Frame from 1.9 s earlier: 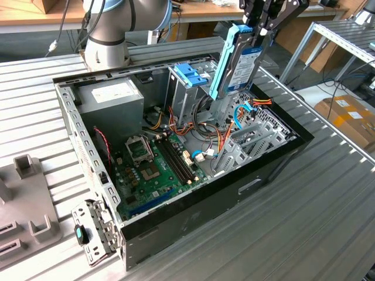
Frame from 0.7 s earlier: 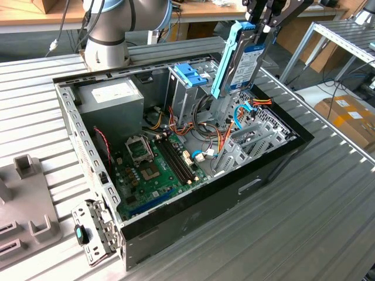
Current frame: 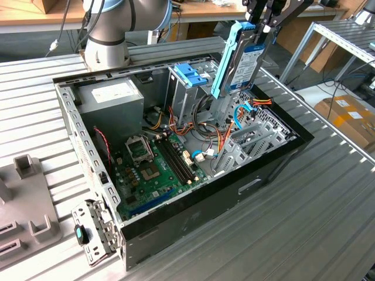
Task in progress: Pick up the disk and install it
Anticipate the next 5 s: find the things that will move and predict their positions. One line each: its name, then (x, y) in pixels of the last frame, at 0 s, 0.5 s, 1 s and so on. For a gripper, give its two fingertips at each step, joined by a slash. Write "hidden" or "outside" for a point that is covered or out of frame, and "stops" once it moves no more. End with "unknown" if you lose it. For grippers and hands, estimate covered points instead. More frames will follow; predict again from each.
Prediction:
hard disk in blue caddy: (244, 59) (245, 60) (246, 61) (247, 62) (248, 63) (250, 64) (252, 67) (255, 69) (257, 72) (260, 74) (266, 79)
gripper: (250, 36)/(259, 43) (251, 36)/(260, 43) (254, 38)/(263, 45) (256, 40)/(265, 47) (257, 41)/(266, 48) (257, 41)/(267, 48) (257, 41)/(267, 48) (258, 42)/(268, 49) (262, 45)/(272, 52) (268, 49)/(278, 57) (275, 55)/(285, 62)

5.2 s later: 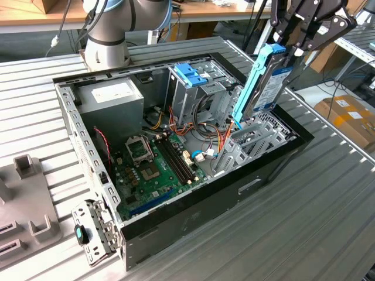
hard disk in blue caddy: (269, 82) (276, 88) (279, 91) (279, 93) (277, 96) (275, 99) (275, 99) (274, 100) (273, 101) (271, 102) (270, 103)
gripper: (277, 57)/(288, 65) (285, 63)/(296, 71) (289, 66)/(300, 74) (288, 67)/(300, 76) (285, 72)/(296, 81) (284, 74)/(295, 82) (283, 74)/(294, 82) (283, 74)/(294, 83) (282, 76)/(293, 85) (280, 77)/(290, 86) (279, 79)/(289, 88)

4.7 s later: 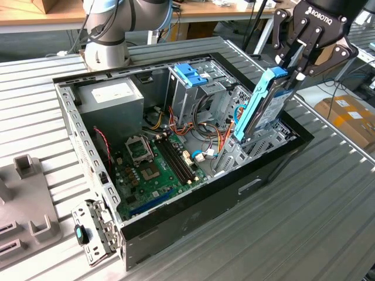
hard disk in blue caddy: (271, 102) (270, 104) (269, 105) (269, 106) (267, 108) (264, 113) (262, 117) (259, 123) (256, 127) (254, 131) (252, 134)
gripper: (279, 78)/(290, 87) (279, 79)/(289, 88) (277, 81)/(288, 90) (277, 82)/(287, 91) (277, 83)/(287, 91) (272, 90)/(282, 99) (269, 95)/(279, 104) (266, 102)/(275, 111) (263, 107)/(272, 115) (260, 112)/(269, 121) (258, 116)/(267, 124)

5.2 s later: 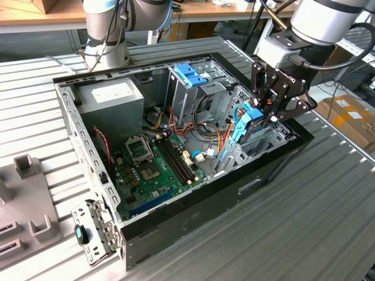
hard disk in blue caddy: (251, 135) (244, 147) (241, 152) stops
gripper: (258, 116)/(267, 124) (258, 115)/(268, 125) (257, 115)/(268, 126) (254, 120)/(265, 131) (251, 121)/(262, 132) (251, 122)/(261, 132) (251, 122)/(261, 132) (251, 122)/(261, 132) (251, 121)/(262, 131) (252, 117)/(263, 128) (253, 116)/(264, 126)

